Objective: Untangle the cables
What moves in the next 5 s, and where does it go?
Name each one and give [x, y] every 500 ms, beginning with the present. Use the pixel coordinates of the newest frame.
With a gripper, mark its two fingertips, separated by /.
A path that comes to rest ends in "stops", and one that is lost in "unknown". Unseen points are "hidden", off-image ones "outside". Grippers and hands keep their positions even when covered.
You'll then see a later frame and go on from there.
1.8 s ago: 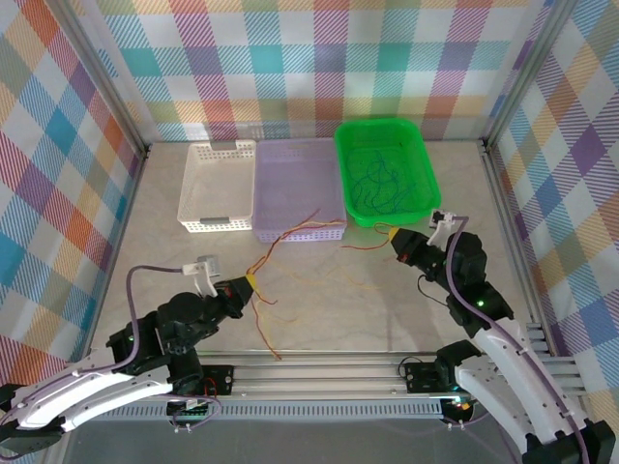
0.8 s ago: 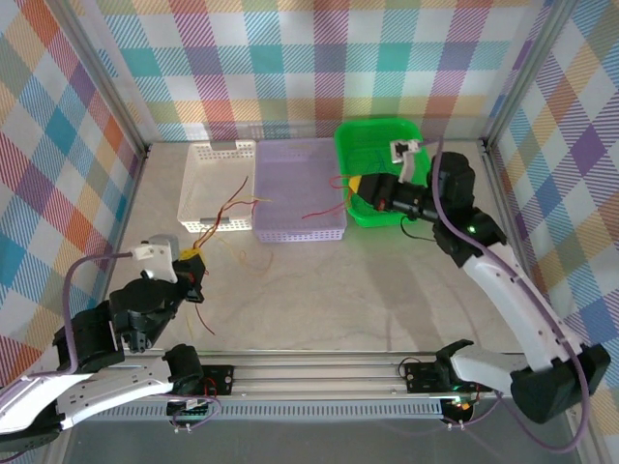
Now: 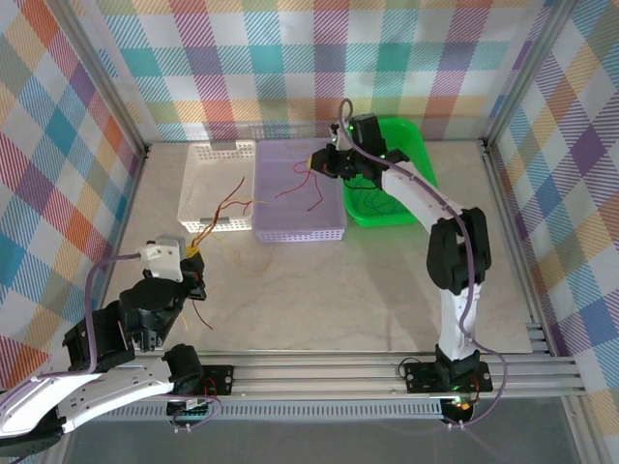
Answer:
red cable: [304, 183] [311, 187] [318, 186] stops
red cable: [207, 249] [213, 253] [223, 256] [221, 257] [219, 258] [219, 259] [220, 259] [220, 260] [222, 262] stops
red cable: [211, 231] [219, 233] [231, 238] [230, 239] [227, 240] [227, 242] [228, 243] [229, 244] [232, 245] [236, 247] [236, 248]
yellow cable: [204, 250] [211, 252] [222, 256] [220, 257] [218, 258] [218, 260] [219, 261] [220, 262] [221, 264] stops
robot's left gripper: [197, 247]/[197, 247] [204, 248]/[204, 248] [216, 250]/[216, 250] [214, 250]/[214, 250] [212, 252]/[212, 252] [212, 253]/[212, 253] [213, 254]/[213, 254] [213, 254]/[213, 254] [217, 255]/[217, 255] stops
robot's right gripper: [309, 165]/[309, 165] [301, 182]/[308, 184] [299, 172]/[310, 173] [325, 177]/[340, 176] [333, 180]/[345, 178] [338, 177]/[346, 175] [343, 174]/[343, 174] [354, 174]/[359, 173] [352, 184]/[361, 186] [344, 174]/[350, 178] [330, 164]/[344, 168]

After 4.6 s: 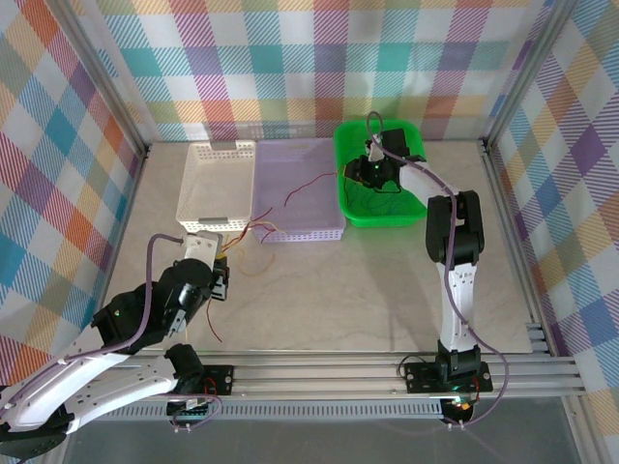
red cable: [323, 185] [322, 185] [322, 185] [322, 185] [321, 185] [321, 184] [320, 182] [319, 180] [320, 178] [321, 173] [321, 170]
red cable: [225, 264] [226, 265] [227, 266] [228, 267] [229, 267] [230, 268] [231, 269] [232, 270] [234, 271] stops
red cable: [236, 247] [237, 249] [237, 250] [239, 251] [240, 253] [241, 254] [242, 255] [244, 257] [246, 259] stops
yellow cable: [224, 266] [224, 266] [225, 267] [226, 268] [227, 269] [228, 270] [229, 270] [230, 272] stops
robot's left gripper: [221, 254]/[221, 254] [219, 255]/[219, 255] [221, 256]/[221, 256] [222, 257]/[222, 257] [224, 257]/[224, 257] [227, 258]/[227, 258] [228, 258]/[228, 258] [228, 259]/[228, 259] [232, 260]/[232, 260] [234, 261]/[234, 261] [237, 262]/[237, 262]
robot's right gripper: [344, 174]/[350, 177] [326, 164]/[340, 167] [303, 174]/[321, 175] [301, 182]/[320, 185] [303, 180]/[322, 184] [306, 176]/[310, 177] [294, 173]/[294, 173] [292, 162]/[316, 168] [297, 172]/[321, 181] [298, 163]/[318, 174] [304, 161]/[308, 164]

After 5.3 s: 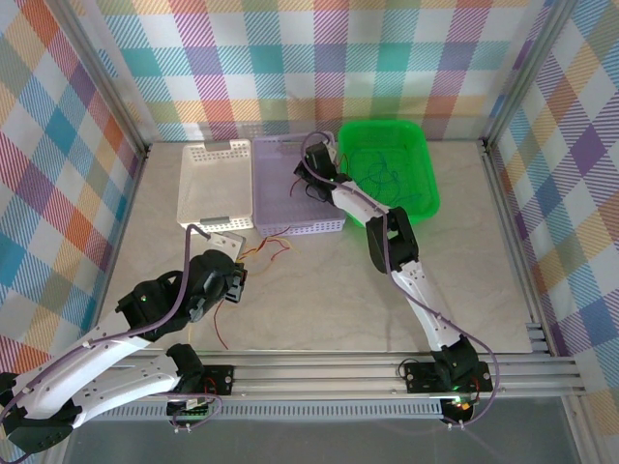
red cable: [321, 170] [311, 151] [297, 170] [292, 173] [299, 172] stops
red cable: [236, 274] [236, 274] [236, 274] [236, 274] [242, 270] [281, 271] [301, 269] [300, 270] [301, 273] [303, 276] [305, 279]
red cable: [249, 262] [249, 262] [249, 262] [249, 262] [254, 255] [288, 246] [307, 246] stops
yellow cable: [234, 275] [234, 275] [234, 275] [234, 275] [239, 271] [274, 274] [297, 271] [296, 272] [300, 277] [305, 283] [309, 290]
yellow cable: [244, 268] [244, 268] [244, 268] [244, 268] [246, 267] [274, 272] [290, 275] [290, 276] [293, 275] [296, 275] [299, 275]
robot's left gripper: [237, 262]/[237, 262] [236, 261]/[236, 261] [234, 261]/[234, 261] [234, 261]/[234, 261] [237, 256]/[237, 256] [264, 251]/[264, 251] [290, 246]/[290, 246] [289, 246]/[289, 246] [286, 248]/[286, 248] [285, 248]/[285, 248] [275, 252]/[285, 247]
robot's right gripper: [304, 164]/[305, 165] [292, 139]/[292, 139] [275, 157]/[275, 157] [267, 173]/[278, 177] [275, 155]/[289, 161] [302, 230]/[309, 229] [291, 278]/[299, 272] [294, 279]/[297, 277] [291, 281]/[298, 276] [287, 285]/[293, 281] [298, 276]/[298, 276]

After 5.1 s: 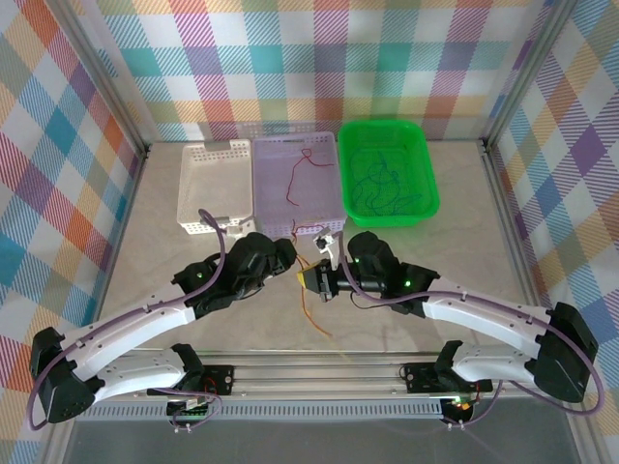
red cable: [306, 279] [314, 272] [322, 272] [328, 254] [321, 205] [302, 173] [296, 171] [299, 180] [299, 183] [305, 182] [305, 182]
red cable: [309, 250] [320, 258] [322, 268] [335, 252] stops
yellow cable: [310, 291] [324, 293] [337, 296] [360, 281] stops
yellow cable: [300, 275] [311, 277] [321, 281] [335, 280] stops
robot's left gripper: [271, 254]/[288, 246] [264, 274]/[284, 265] [279, 271]/[298, 263] [285, 272]/[303, 263] [264, 275]/[282, 268] [238, 287]/[260, 280] [232, 293]/[254, 285] [231, 296]/[254, 288] [230, 298]/[252, 290] [229, 299]/[252, 290] [234, 303]/[257, 295]
robot's right gripper: [300, 274]/[300, 274] [312, 260]/[312, 260] [321, 259]/[321, 259] [332, 244]/[332, 244] [324, 186]/[324, 186] [301, 148]/[301, 148] [293, 143]/[293, 143] [305, 163]/[306, 163] [303, 166]/[312, 170] [315, 146]/[333, 150] [356, 223]/[378, 223]

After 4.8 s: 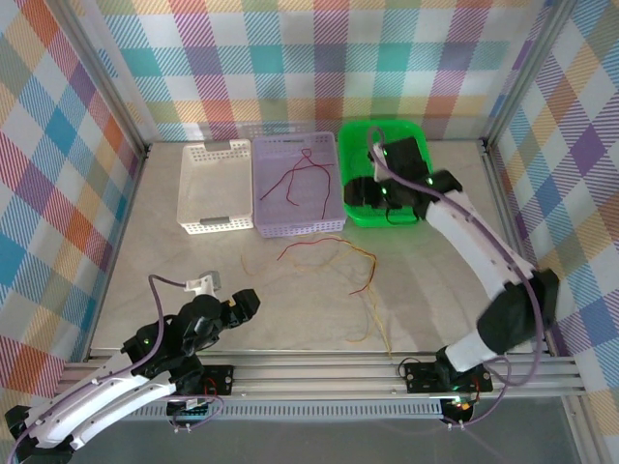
red cable: [336, 256] [336, 256] [336, 256] [336, 256] [335, 256] [335, 256] [331, 257] [321, 257] [311, 258] [306, 259] [300, 261]
yellow cable: [365, 282] [365, 282] [365, 282] [364, 282] [363, 282] [361, 281] [357, 281] [350, 282] [343, 282] [339, 282] [336, 284]
yellow cable: [337, 278] [337, 278] [337, 278] [336, 278] [336, 278] [336, 278] [334, 278] [331, 277] [328, 276] [325, 277] [323, 279]
robot's left gripper: [231, 302]/[255, 294] [238, 304]/[262, 296] [239, 306]/[263, 298] [240, 305]/[264, 297] [239, 305]/[264, 296] [239, 304]/[263, 296] [240, 304]/[264, 296] [243, 302]/[266, 294] [266, 287]/[288, 280] [277, 278]/[299, 274] [277, 273]/[302, 274]
robot's right gripper: [347, 195]/[369, 196] [362, 256]/[381, 256] [363, 253]/[380, 252] [355, 250]/[368, 249] [351, 263]/[363, 260] [363, 256]/[378, 254] [363, 266]/[378, 265] [359, 267]/[359, 267] [339, 255]/[339, 255] [331, 253]/[331, 253] [326, 258]/[326, 258]

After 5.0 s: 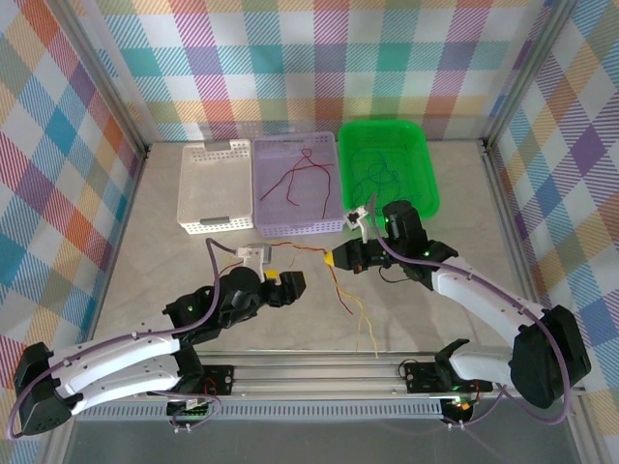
red cable: [300, 261] [300, 266] [300, 271] [291, 278] [276, 287] [265, 293] [270, 287] [271, 281] [288, 269] [294, 257] [292, 245]
yellow cable: [336, 284] [335, 287] [335, 290] [328, 296] [316, 306] [309, 314] [311, 311] [307, 304] [309, 293] [310, 282] [293, 244]
yellow cable: [323, 279] [322, 282] [321, 285] [316, 291] [306, 301] [300, 308] [301, 305] [297, 295] [300, 279] [298, 267] [281, 238]
robot's left gripper: [277, 273]/[302, 274] [285, 271]/[300, 274] [286, 269]/[286, 269] [280, 271]/[280, 271] [288, 263]/[288, 263] [296, 252]/[296, 252] [296, 246]/[296, 246] [288, 235]/[288, 235] [293, 218]/[293, 218] [295, 207]/[295, 207] [278, 195]/[278, 195]
robot's right gripper: [325, 258]/[325, 258] [323, 264]/[323, 264] [326, 266]/[326, 266] [331, 267]/[339, 266] [327, 281]/[336, 276] [314, 286]/[323, 282] [305, 286]/[307, 285] [309, 278]/[316, 270] [304, 291]/[312, 283] [309, 285]/[309, 285] [308, 275]/[309, 275]

